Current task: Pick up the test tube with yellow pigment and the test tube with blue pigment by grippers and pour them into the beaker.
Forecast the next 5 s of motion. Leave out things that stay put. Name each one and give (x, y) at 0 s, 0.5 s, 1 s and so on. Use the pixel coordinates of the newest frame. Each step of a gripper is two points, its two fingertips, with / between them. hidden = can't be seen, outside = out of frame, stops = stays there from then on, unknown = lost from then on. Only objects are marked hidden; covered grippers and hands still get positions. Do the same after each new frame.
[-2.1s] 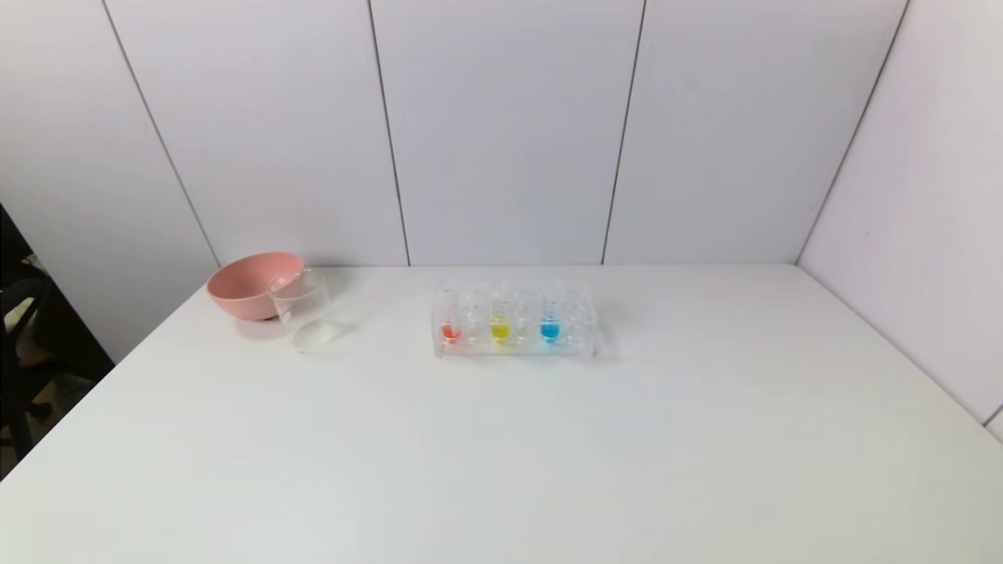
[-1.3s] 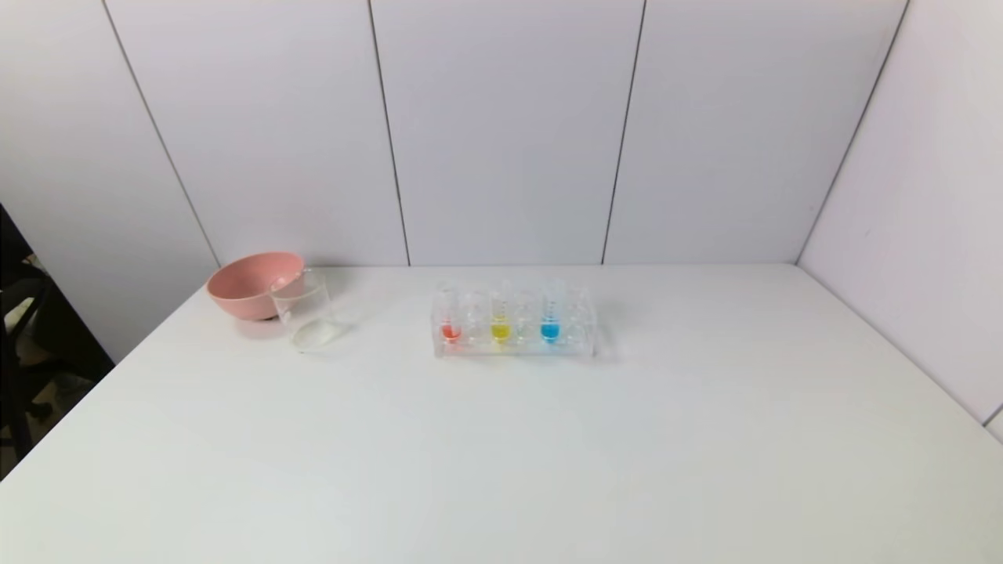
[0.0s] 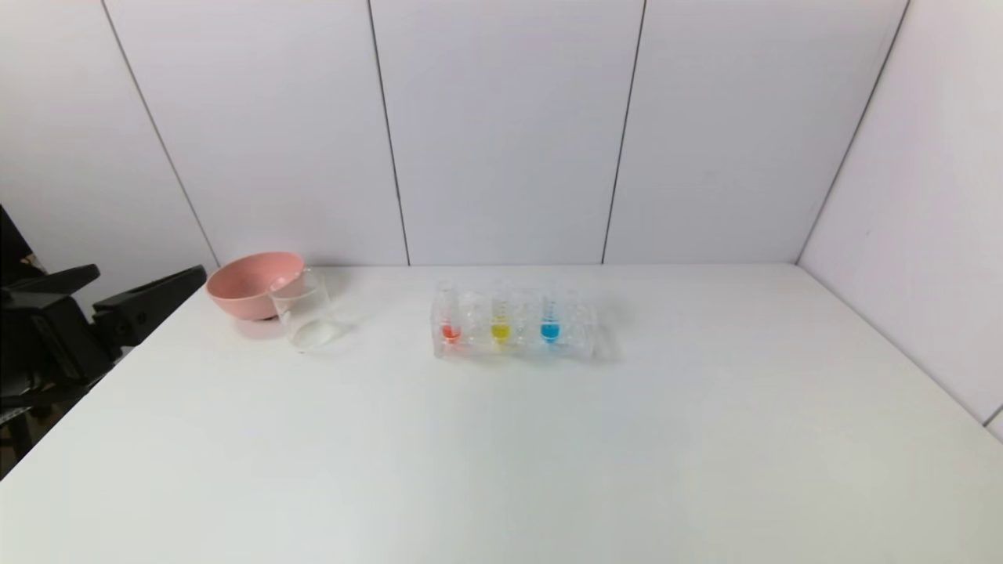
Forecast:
robot's left gripper: (99, 274)/(193, 274) (160, 261)/(246, 262) (224, 243)/(303, 245) (316, 248)/(393, 243) (396, 271)/(471, 272) (430, 290)/(504, 294) (446, 311)/(518, 317) (461, 314)/(529, 320) (460, 302)/(526, 306) (462, 301)/(525, 304) (458, 298)/(520, 300)

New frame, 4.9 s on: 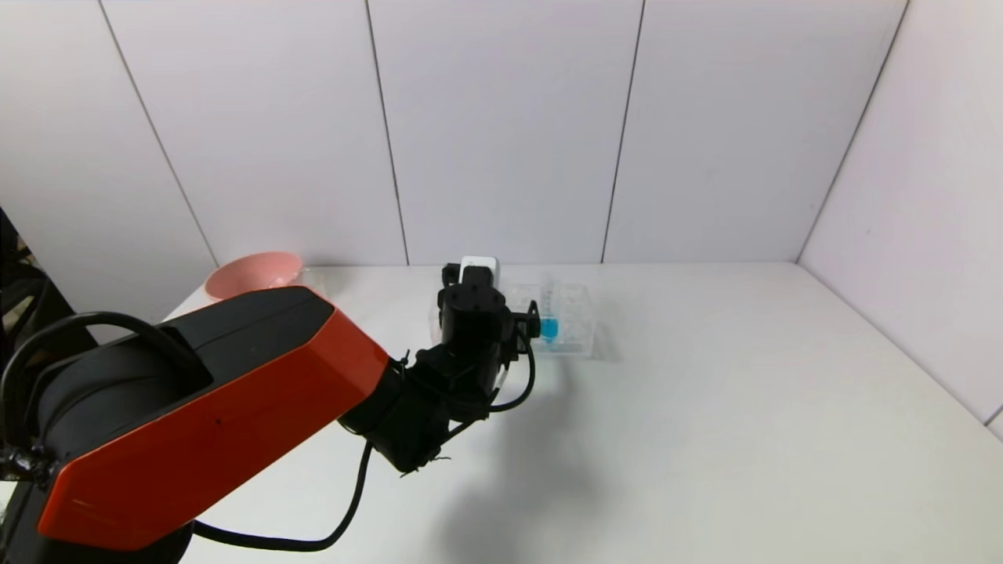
robot's left gripper: (458, 298)/(521, 300) (457, 296)/(520, 298) (457, 292)/(519, 293) (457, 291)/(517, 292) (455, 290)/(513, 290) (455, 291)/(511, 291) (468, 292)/(496, 292) (476, 293)/(491, 293) (475, 291)/(491, 291) (472, 281)/(489, 281) (473, 267)/(489, 268)

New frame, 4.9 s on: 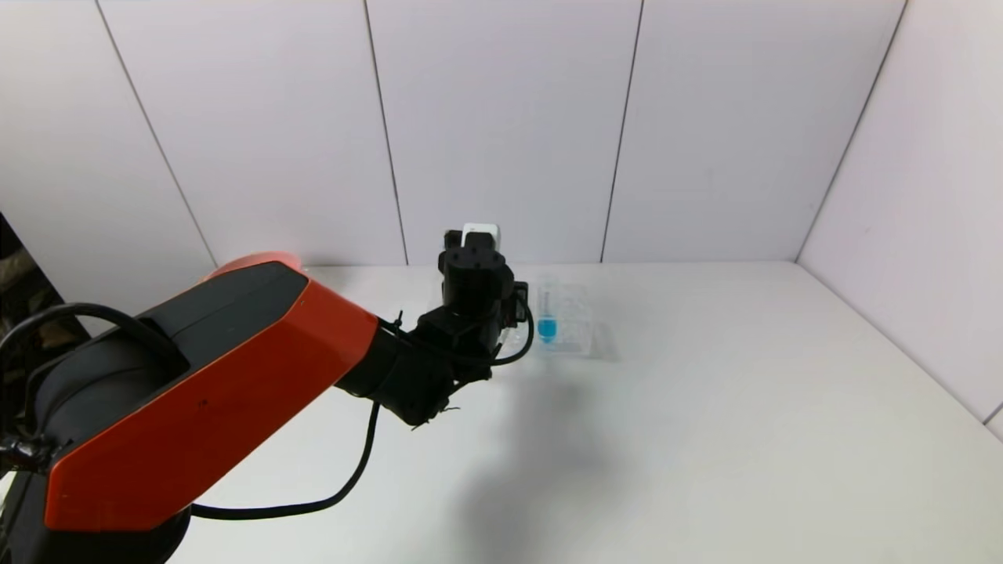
test tube with yellow pigment: hidden hidden hidden hidden hidden (254, 184) (196, 200) (187, 207) (179, 209) (172, 211) (176, 219)
robot's left gripper: (473, 269)/(490, 269) (471, 247)/(488, 248) (470, 220)/(488, 221) (446, 186)/(467, 187) (350, 164)/(371, 164) (248, 171)/(269, 170) (195, 187)/(215, 187) (194, 194)/(214, 194) (195, 205)/(215, 204) (179, 198)/(199, 198) (190, 209)/(209, 209)

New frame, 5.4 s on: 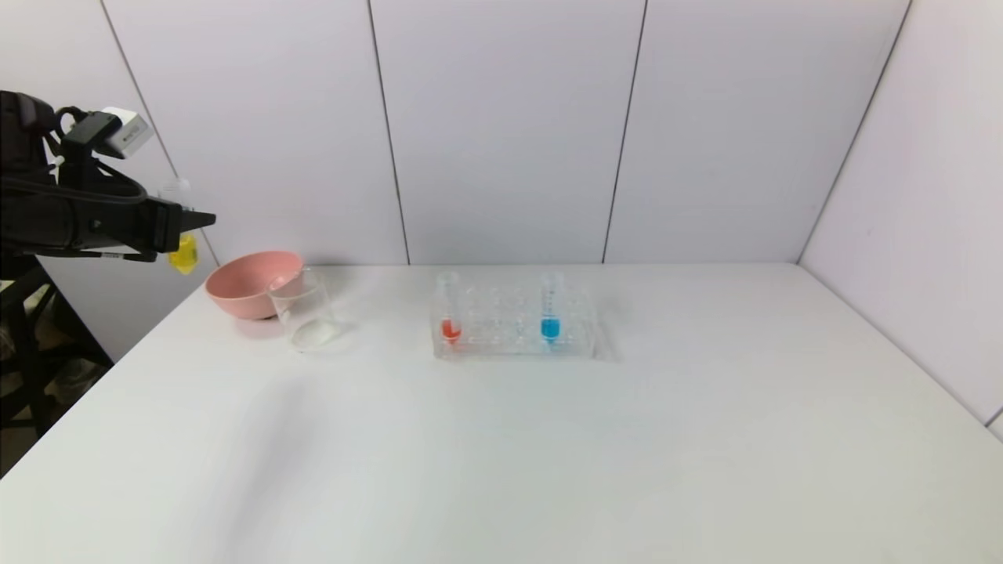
test tube with yellow pigment: (180, 227) (201, 223) (190, 237) (193, 242) (201, 246) (210, 249) (216, 251) (224, 251) (234, 256) stops
robot's left gripper: (191, 213)/(207, 218) (216, 209)/(228, 219) (210, 230)/(216, 244) (216, 235)/(219, 251) (221, 241)/(224, 257) (231, 245)/(232, 261) (234, 246)/(235, 262) (239, 243)/(239, 260) (250, 248)/(250, 265) stops

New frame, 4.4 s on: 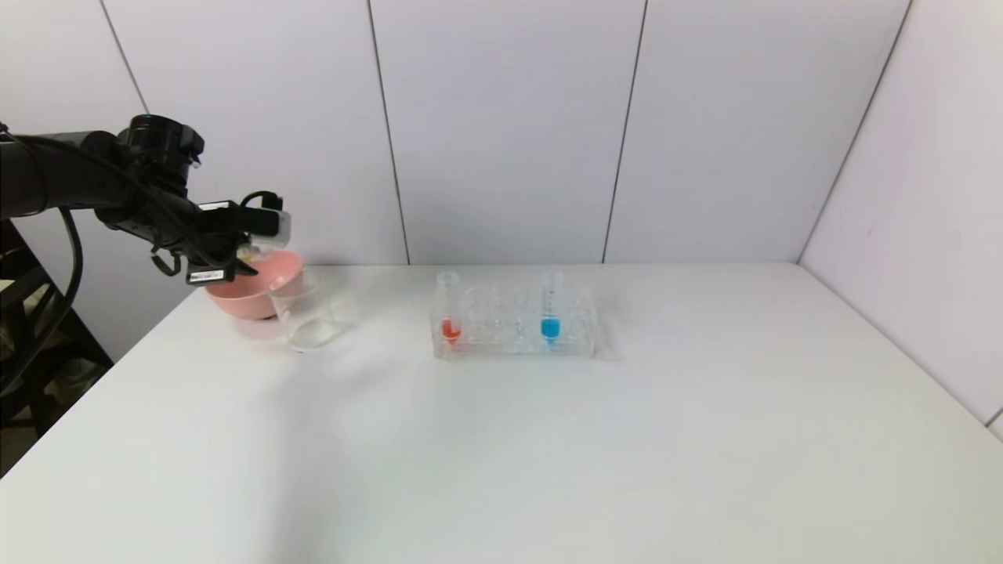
robot's left gripper: (255, 252)/(254, 268) (255, 254)/(253, 270) (248, 266)/(247, 282) (248, 266)/(247, 282) (248, 267)/(247, 282) stops

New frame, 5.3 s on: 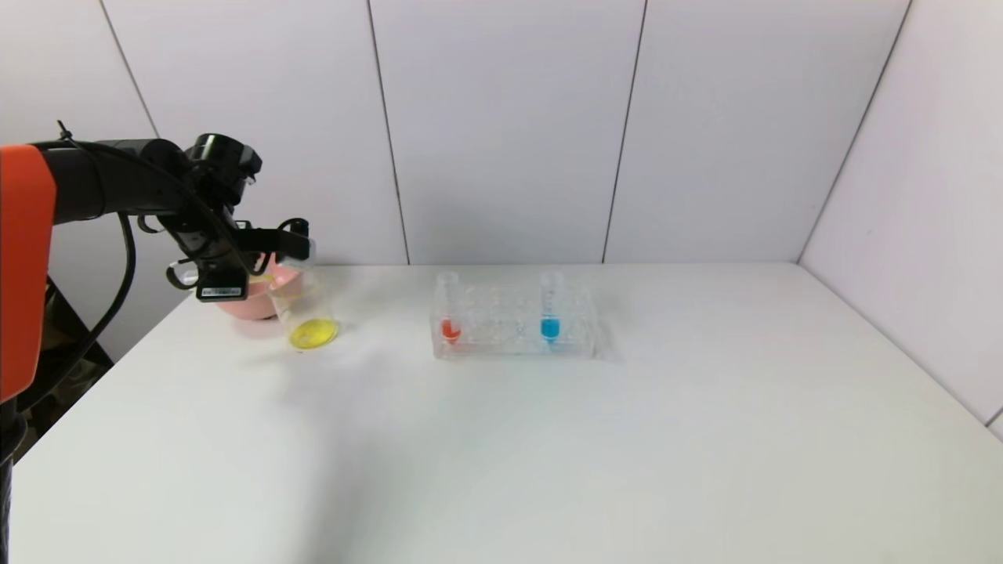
test tube with yellow pigment: (238, 274) (237, 275) (237, 274) (237, 274) (237, 273) (240, 270) (245, 258) (245, 227) (229, 202) (231, 221) (240, 246)
robot's left gripper: (243, 273)/(243, 288) (241, 273)/(240, 289) (239, 273)/(237, 289) (239, 272)/(238, 288) (239, 271)/(238, 287) (241, 271)/(239, 288) (247, 264)/(251, 279) (265, 216)/(276, 225) (240, 192)/(254, 194) (234, 212)/(248, 210) (245, 234)/(258, 233)

